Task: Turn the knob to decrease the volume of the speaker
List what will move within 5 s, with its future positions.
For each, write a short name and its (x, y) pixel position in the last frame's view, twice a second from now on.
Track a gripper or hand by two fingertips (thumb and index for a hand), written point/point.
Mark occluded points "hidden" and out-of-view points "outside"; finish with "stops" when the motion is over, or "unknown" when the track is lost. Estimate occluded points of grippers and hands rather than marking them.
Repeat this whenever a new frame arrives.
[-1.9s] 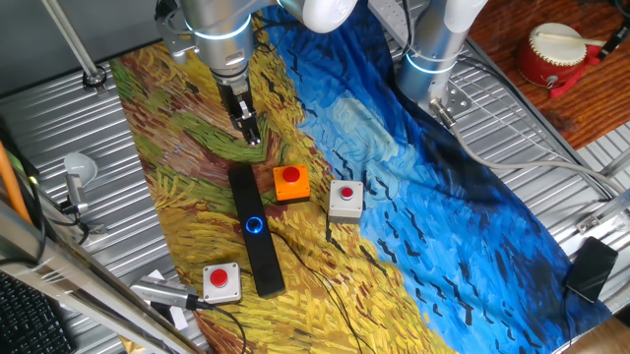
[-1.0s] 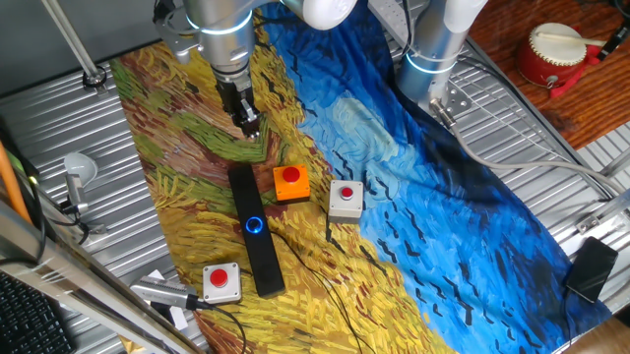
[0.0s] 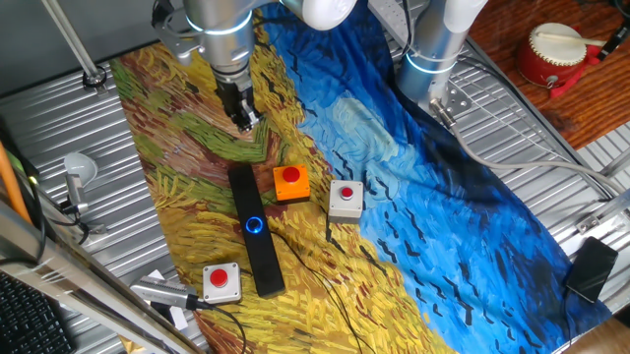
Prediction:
gripper: (243, 131)/(243, 131) (233, 138)/(233, 138) (234, 139)/(234, 139) (236, 137)/(236, 137) (236, 138)/(236, 138) (238, 164)/(238, 164) (236, 183)/(236, 183) (238, 181)/(238, 181) (240, 188)/(235, 185) (245, 201)/(238, 196) (252, 213)/(245, 208)

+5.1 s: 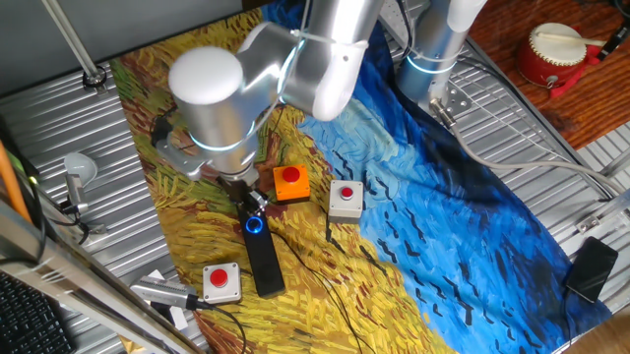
gripper: (252, 212)/(246, 207) (253, 213)/(245, 206) (256, 220)/(244, 209) (256, 225)/(245, 213) (256, 229)/(246, 218) (254, 226)/(248, 219) (254, 226)/(248, 219) (254, 226)/(248, 219) (254, 226)/(248, 219) (256, 228)/(247, 219) (259, 232)/(244, 215)

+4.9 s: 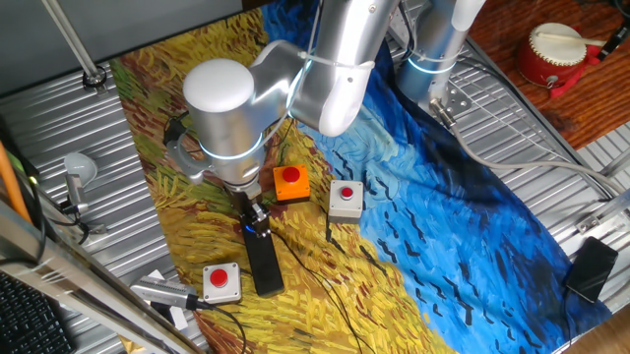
gripper: (259, 232)/(244, 215) (260, 232)/(245, 214) (263, 232)/(247, 214) (261, 230)/(250, 218) (259, 227)/(252, 220) (261, 226)/(254, 219) (262, 225)/(253, 220) (263, 223)/(253, 221) stops

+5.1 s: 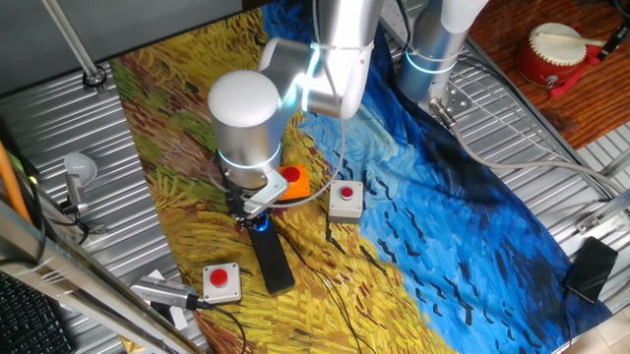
gripper: (262, 218)/(254, 225) (267, 214)/(249, 228) (274, 212)/(243, 227) (275, 214)/(241, 222) (272, 215)/(239, 215) (263, 219)/(238, 213) (257, 224)/(235, 211) (255, 230)/(236, 214) (255, 234)/(238, 217) (257, 233)/(240, 216) (260, 232)/(244, 215)

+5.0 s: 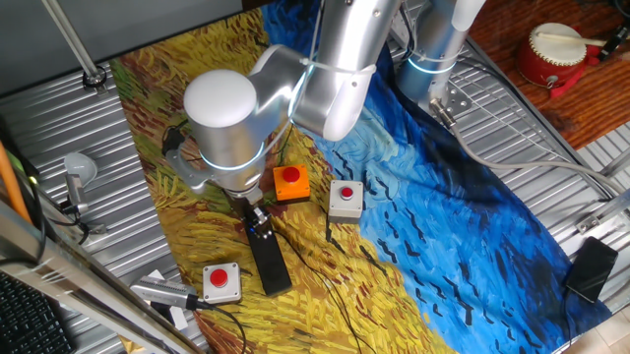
small red drum: (552, 56) (552, 56) (552, 56) (552, 56) (552, 56) (552, 56) (552, 56) (564, 57) (583, 57) (603, 58) (622, 59)
wooden drumstick: (573, 39) (580, 37) hidden (586, 5) (568, 1) (561, 2) (544, 2) (542, 4) (545, 7) (548, 9) (551, 12)
human hand: (617, 49)/(615, 39) (617, 47)/(610, 37) outside (610, 8)/(602, 3) outside outside (571, 27)/(549, 18) (570, 26)/(549, 17) (568, 24)/(550, 16) stops
gripper: (260, 232)/(244, 215) (261, 232)/(248, 217) (260, 231)/(250, 219) (261, 231)/(251, 219) (259, 229)/(253, 222) (261, 227)/(253, 221) (262, 225)/(253, 222) (264, 223)/(254, 222) stops

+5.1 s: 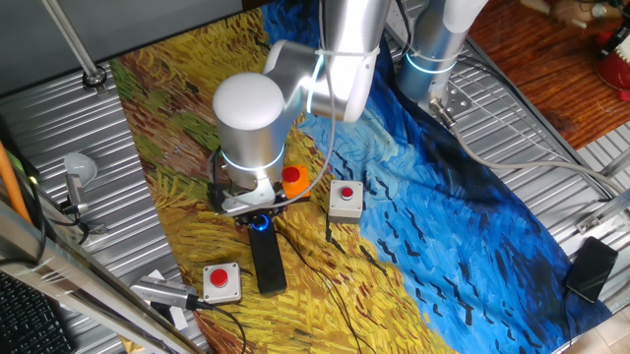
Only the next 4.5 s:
gripper: (265, 221)/(255, 224) (265, 221)/(255, 224) (265, 221)/(255, 224) (269, 219)/(249, 224) (270, 221)/(246, 221) (262, 226)/(246, 220) (259, 227)/(243, 218) (260, 229)/(242, 216) (259, 227)/(246, 217) (259, 227)/(249, 219)

